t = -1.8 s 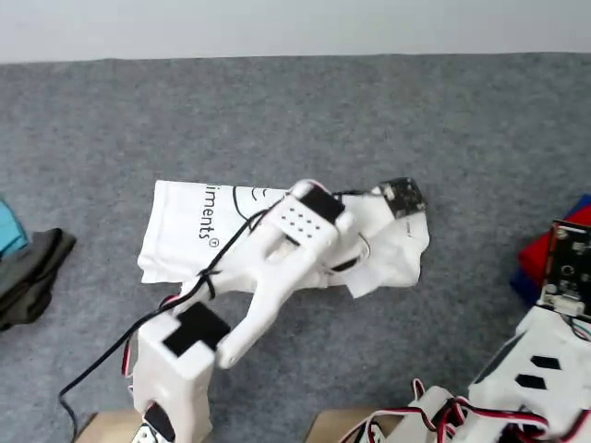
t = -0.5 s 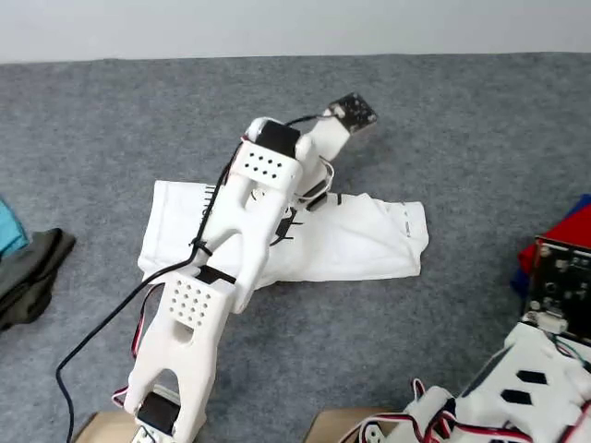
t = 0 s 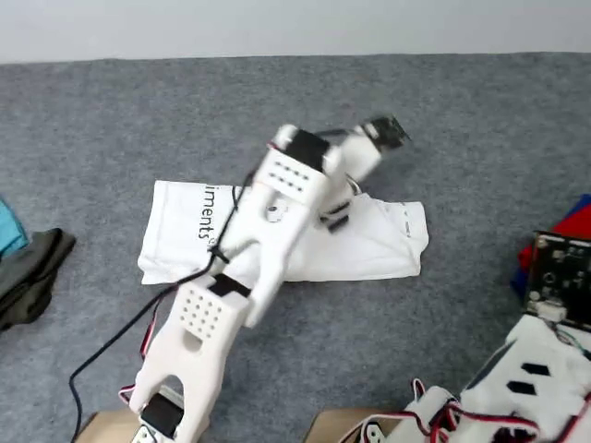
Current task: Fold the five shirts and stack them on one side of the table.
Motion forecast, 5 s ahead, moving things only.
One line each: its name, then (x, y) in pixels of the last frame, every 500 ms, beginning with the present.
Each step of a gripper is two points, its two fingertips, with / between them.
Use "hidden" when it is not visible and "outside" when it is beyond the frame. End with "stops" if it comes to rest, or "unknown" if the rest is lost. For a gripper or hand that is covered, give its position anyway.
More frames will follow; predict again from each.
left gripper: (311, 222)/(321, 234) (340, 267)/(349, 279) (347, 227)/(355, 238) (340, 233)/(347, 245) (332, 239)/(340, 252) (332, 236)/(341, 249) (334, 232)/(343, 245) (339, 221)/(347, 233) (345, 206)/(353, 218) (337, 192)/(345, 202) (306, 177)/(315, 185)
right gripper: (508, 360)/(525, 366) (512, 353)/(528, 360) (512, 353)/(528, 359) (512, 353)/(528, 359) (512, 353)/(528, 359) (512, 353)/(528, 359) (512, 353)/(528, 359) (512, 353)/(528, 359) (512, 353)/(528, 359) (511, 348)/(528, 355) (510, 338)/(527, 344)

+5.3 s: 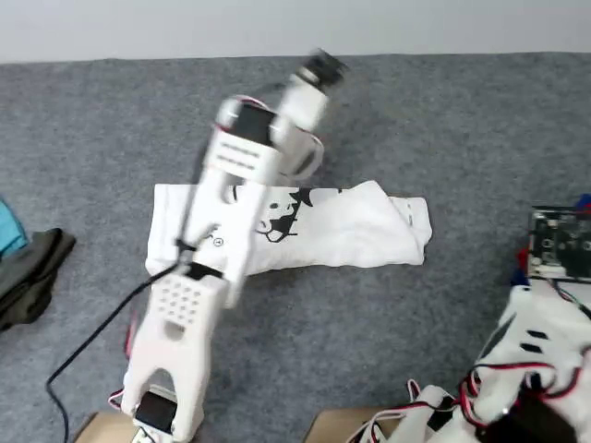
white printed shirt: (280, 230) (280, 230) (280, 230) (280, 231) (284, 234) (284, 237) stops
left gripper: (287, 169)/(297, 175) (207, 207)/(220, 210) (127, 246)/(142, 245) (63, 277)/(79, 273) (63, 277)/(79, 273) (62, 276)/(79, 272) (61, 275)/(78, 271) (61, 274)/(78, 270) (61, 274)/(78, 270) (61, 274)/(78, 270) (50, 278)/(67, 273)
right gripper: (510, 332)/(526, 338) (464, 292)/(479, 295) (418, 252)/(431, 252) (384, 229)/(396, 225) (397, 269)/(407, 263) (378, 274)/(388, 268) (358, 279)/(368, 272) (335, 282)/(345, 275) (307, 281)/(316, 274) (278, 280)/(288, 273) (268, 263)/(278, 256)

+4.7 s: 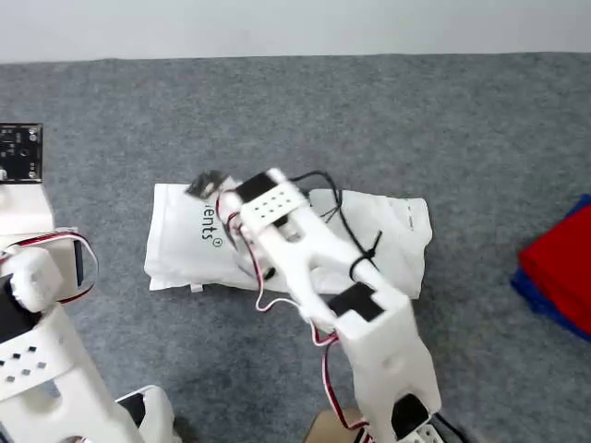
white printed shirt: (285, 241) (285, 241) (285, 241) (285, 241) (284, 241) (284, 241) (274, 240) (259, 238) (244, 237) (249, 235) (268, 233)
left gripper: (61, 274)/(78, 270) (42, 280)/(59, 275) (82, 238)/(103, 233) (131, 223)/(157, 222) (152, 224)/(179, 226) (153, 228)/(177, 232) (145, 228)/(164, 232) (130, 225)/(145, 228) (116, 222)/(127, 223) (154, 216)/(164, 218) (228, 209)/(237, 213)
right gripper: (267, 280)/(276, 272) (268, 252)/(278, 245) (351, 194)/(364, 189) (457, 178)/(470, 178) (515, 182)/(529, 184) (526, 185)/(540, 187) (526, 185)/(540, 187) (526, 185)/(540, 187) (526, 185)/(540, 187) (529, 186)/(543, 189) (532, 188)/(546, 192)

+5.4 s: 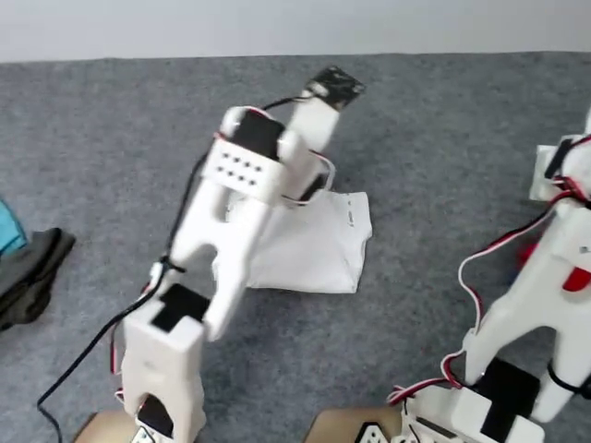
white printed shirt: (283, 231) (297, 235) (305, 237) (305, 237) (305, 237) (307, 240) (309, 244) (309, 245) (308, 244) (303, 242) (298, 241)
left gripper: (287, 203)/(295, 209) (326, 214)/(334, 220) (355, 237)/(363, 245) (311, 186)/(322, 195) (269, 194)/(280, 199) (292, 235)/(302, 242) (315, 277)/(324, 285) (293, 250)/(303, 258) (271, 205)/(281, 212) (253, 196)/(264, 202) (255, 191)/(266, 197)
right gripper: (536, 190)/(549, 194) (553, 200)/(566, 205) (556, 202)/(570, 207) (557, 204)/(571, 209) (557, 204)/(571, 209) (557, 204)/(571, 209) (558, 205)/(572, 209) (558, 208)/(572, 212) (555, 212)/(569, 217) (544, 233)/(558, 237) (542, 239)/(556, 243)

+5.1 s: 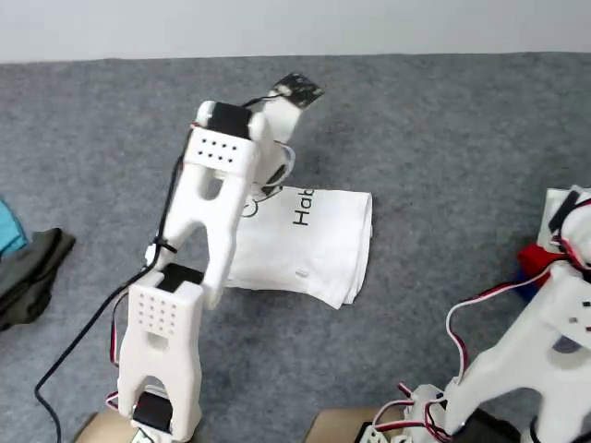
left gripper: (256, 190)/(266, 196) (288, 207)/(298, 213) (281, 201)/(291, 208) (318, 207)/(328, 214) (326, 213)/(335, 220) (332, 212)/(342, 220) (334, 203)/(343, 211) (324, 216)/(333, 224) (297, 261)/(307, 270) (286, 283)/(295, 292) (295, 271)/(305, 281)
right gripper: (542, 240)/(556, 245) (542, 240)/(556, 245) (542, 240)/(556, 245) (542, 240)/(556, 245) (542, 240)/(556, 245) (542, 240)/(556, 245) (542, 240)/(556, 245) (538, 242)/(552, 246) (529, 246)/(544, 250) (524, 248)/(538, 252) (524, 248)/(538, 252)

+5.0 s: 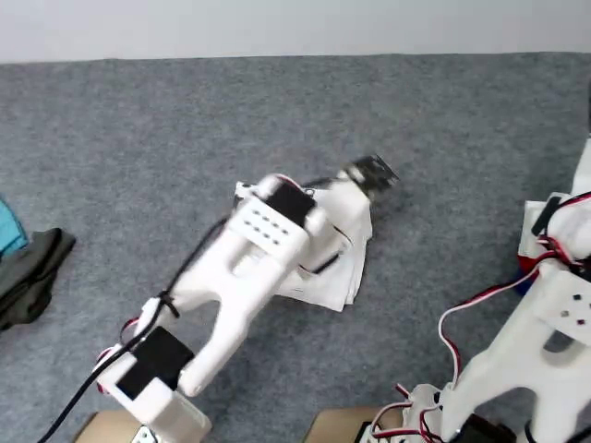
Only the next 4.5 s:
white printed shirt: (296, 244) (296, 244) (296, 244) (296, 243) (298, 242) (302, 241) (331, 232) (372, 212) (383, 196) (390, 186)
left gripper: (295, 271)/(305, 281) (243, 230)/(254, 236) (90, 234)/(106, 231) (16, 278)/(31, 270) (10, 283)/(25, 274) (10, 281)/(25, 273) (10, 281)/(25, 273) (11, 283)/(25, 274) (12, 285)/(27, 277) (13, 287)/(28, 279)
right gripper: (524, 248)/(538, 252) (474, 260)/(491, 263) (376, 245)/(401, 245) (334, 234)/(365, 232) (329, 231)/(357, 226) (333, 230)/(353, 222) (361, 214)/(374, 206) (398, 185)/(409, 177) (406, 159)/(416, 152) (411, 144)/(421, 138)

